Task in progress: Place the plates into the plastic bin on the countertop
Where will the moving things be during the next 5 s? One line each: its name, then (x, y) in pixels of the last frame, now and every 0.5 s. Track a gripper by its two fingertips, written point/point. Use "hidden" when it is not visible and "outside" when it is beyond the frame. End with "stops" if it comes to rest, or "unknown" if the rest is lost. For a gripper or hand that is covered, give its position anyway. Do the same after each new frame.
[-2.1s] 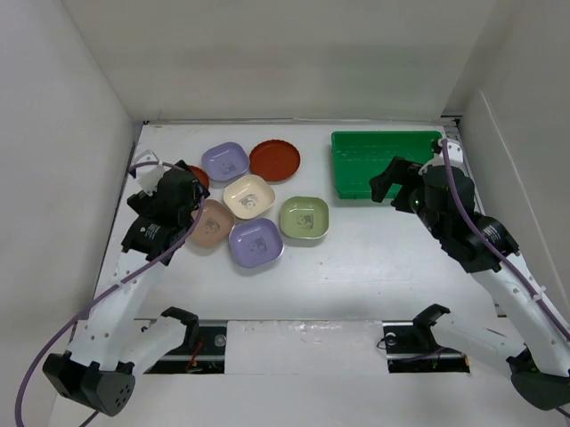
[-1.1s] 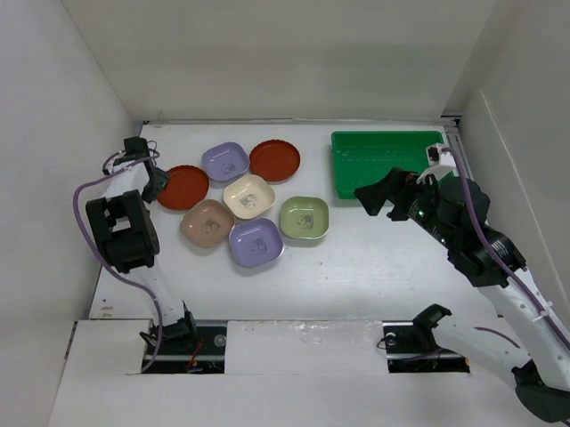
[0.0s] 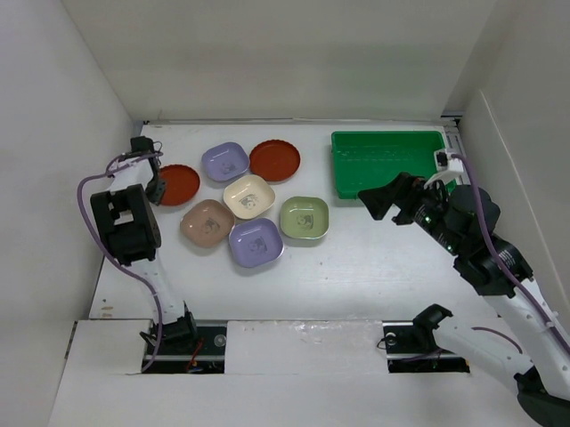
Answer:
red round plate: (175, 184) (253, 122) (291, 148) (292, 149) (337, 137) (368, 140) (366, 162) stops
robot's left gripper: (157, 203)/(157, 203) (221, 135)/(222, 135) (260, 150)/(260, 150) (262, 149)/(263, 149) (226, 135)/(262, 123) (221, 148)/(256, 137) (219, 149)/(255, 139) (208, 155)/(238, 141) (190, 158)/(218, 142) (197, 159)/(226, 143) (200, 157)/(228, 141)
robot's right gripper: (359, 191)/(384, 191) (306, 165)/(331, 165) (310, 140)/(334, 141) (320, 150)/(320, 150) (368, 134)/(368, 134) (391, 162)/(391, 162) (378, 156)/(398, 170) (291, 116)/(315, 121) (290, 158)/(311, 161) (300, 166)/(303, 167) (305, 162)/(305, 162)

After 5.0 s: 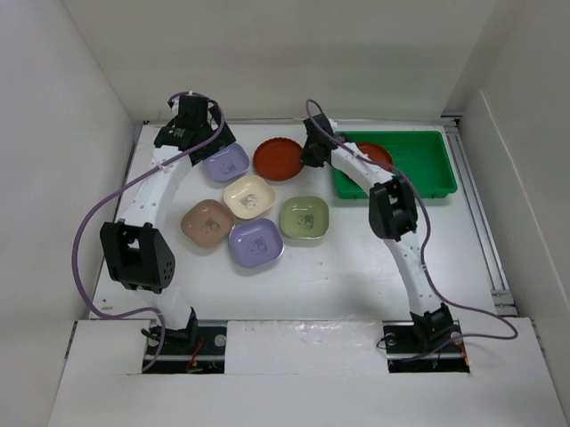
red round plate: (279, 158) (324, 114) (363, 155) (368, 160) stops
purple square plate: (225, 162) (225, 162) (225, 162) (225, 162) (225, 162) (224, 161) (223, 159) (242, 156) (280, 154) (290, 149) (313, 155)
robot's left gripper: (200, 157)/(228, 141) (199, 153)/(227, 137) (199, 154)/(228, 138) (200, 153)/(229, 138) (196, 157)/(225, 142) (181, 179)/(204, 163) (202, 177)/(208, 173) (201, 152)/(202, 152) (269, 153)/(270, 153) (267, 150)/(268, 150) (251, 148)/(282, 143)
robot's right gripper: (305, 162)/(305, 162) (362, 121)/(362, 121) (387, 164)/(387, 164) (388, 166)/(398, 173) (373, 145)/(397, 160) (334, 177)/(360, 182) (323, 189)/(348, 191) (310, 193)/(337, 191) (302, 132)/(331, 131) (312, 147)/(332, 148) (332, 151)/(332, 151)

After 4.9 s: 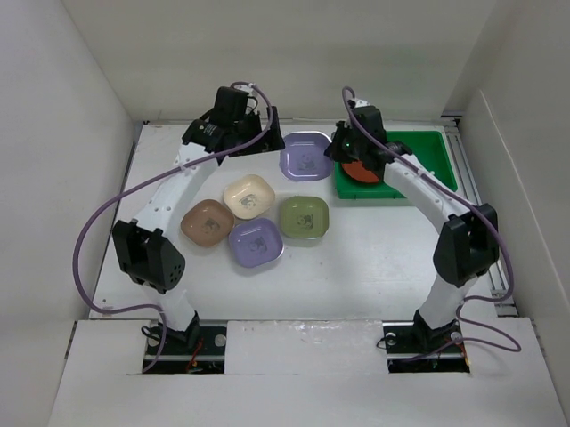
purple square plate: (306, 156) (371, 153) (370, 160) (370, 159) (370, 159) (370, 159) (370, 159) (370, 159) (370, 159) hidden hidden
green square plate: (304, 218) (304, 218) (304, 218) (304, 218) (304, 217) (305, 212) (328, 191) (356, 166) (370, 159) stops
robot's left gripper: (253, 149)/(283, 145) (240, 142)/(273, 135) (243, 145)/(275, 139) (235, 143)/(268, 134) (234, 143)/(266, 135) (232, 145)/(265, 136) (230, 144)/(263, 135) (231, 146)/(264, 137) (232, 145)/(265, 137) (217, 144)/(249, 132) (192, 151)/(221, 135)
robot's right gripper: (328, 151)/(328, 151) (392, 158)/(392, 158) (382, 153)/(402, 166) (319, 180)/(343, 183) (321, 212)/(337, 214) (327, 217)/(327, 217) (363, 149)/(363, 149) (399, 160)/(399, 160) (382, 148)/(402, 165) (281, 180)/(308, 184) (262, 238)/(285, 236)

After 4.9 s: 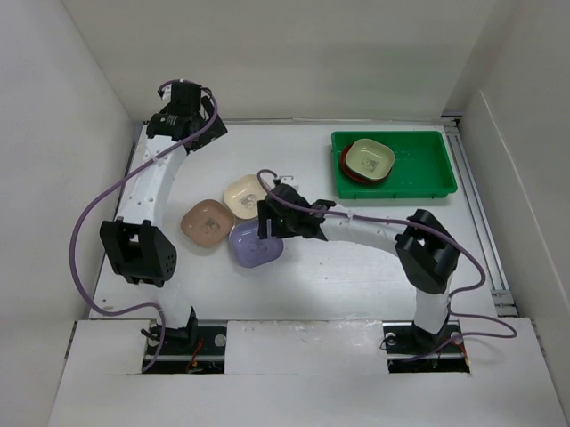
purple square plate: (256, 243) (273, 228) (317, 191) (358, 156) (369, 158) stops
cream square plate: (248, 197) (248, 196) (248, 194) (248, 193) (248, 193) (248, 193) (248, 193) (252, 189) (300, 158) (355, 149) (369, 155)
robot's left gripper: (190, 150)/(219, 134) (195, 153)/(224, 137) (197, 153)/(226, 138) (202, 152)/(231, 138) (206, 152)/(235, 138) (203, 153)/(231, 137) (202, 153)/(230, 136) (203, 153)/(231, 137) (205, 153)/(233, 138) (209, 153)/(237, 138) (211, 153)/(239, 138)
robot's right gripper: (260, 233)/(284, 230) (280, 242)/(280, 242) (326, 218)/(326, 218) (387, 161)/(387, 161) (376, 155)/(396, 173) (277, 163)/(302, 166) (259, 191)/(280, 190) (273, 191)/(276, 191) (326, 163)/(326, 163) (385, 166)/(385, 166) (386, 165)/(386, 165)

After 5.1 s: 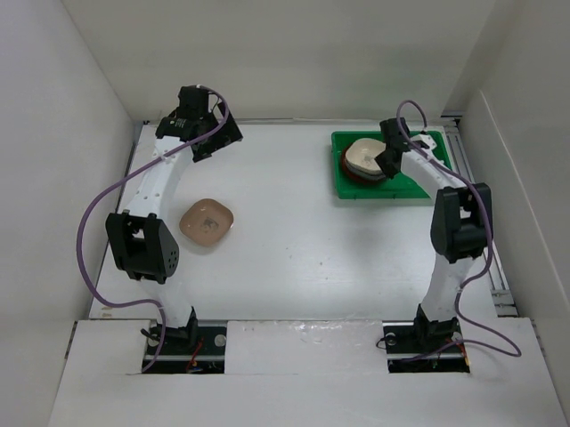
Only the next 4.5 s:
brown square plate: (207, 222) (207, 222) (207, 222) (209, 223) (252, 197) (356, 131) (370, 144) (372, 154) stops
robot's left gripper: (211, 153)/(239, 139) (201, 156)/(229, 139) (148, 163)/(171, 140) (157, 165)/(180, 142) (154, 163)/(176, 140) (163, 163)/(186, 140) (166, 162)/(189, 140) (167, 161)/(191, 139) (165, 157)/(190, 135) (142, 187)/(170, 164)
robot's right gripper: (384, 164)/(389, 171) (318, 142)/(343, 158) (221, 225)/(247, 222) (226, 218)/(245, 215) (255, 207)/(255, 207) (378, 137)/(378, 137) (398, 148)/(398, 148) (388, 142)/(411, 153) (385, 120)/(415, 134) (405, 173)/(436, 187)

